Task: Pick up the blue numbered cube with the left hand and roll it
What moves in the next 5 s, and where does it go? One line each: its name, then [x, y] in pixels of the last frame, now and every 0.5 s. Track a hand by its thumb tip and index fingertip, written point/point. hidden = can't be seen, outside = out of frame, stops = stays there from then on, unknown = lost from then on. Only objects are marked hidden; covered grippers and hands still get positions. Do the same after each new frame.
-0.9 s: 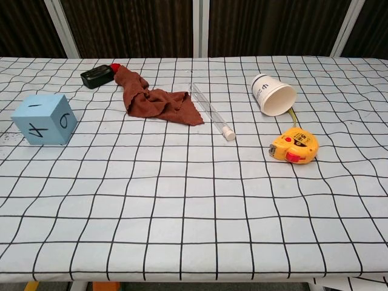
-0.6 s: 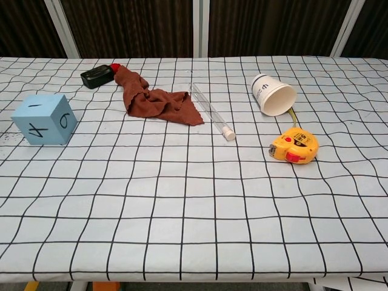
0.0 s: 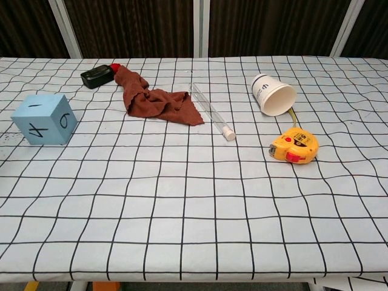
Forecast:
blue numbered cube: [45, 119] [45, 119] [45, 119] [44, 118] [41, 113] [35, 106] [23, 103] [17, 102] [16, 103] [19, 109] [27, 113]
left robot hand: outside [0, 145]/[22, 124] [5, 142]/[50, 133] [16, 126]/[55, 120] [24, 110]/[57, 107] [23, 93]/[53, 92] [13, 83]/[40, 84] [3, 78]/[17, 76] outside outside outside

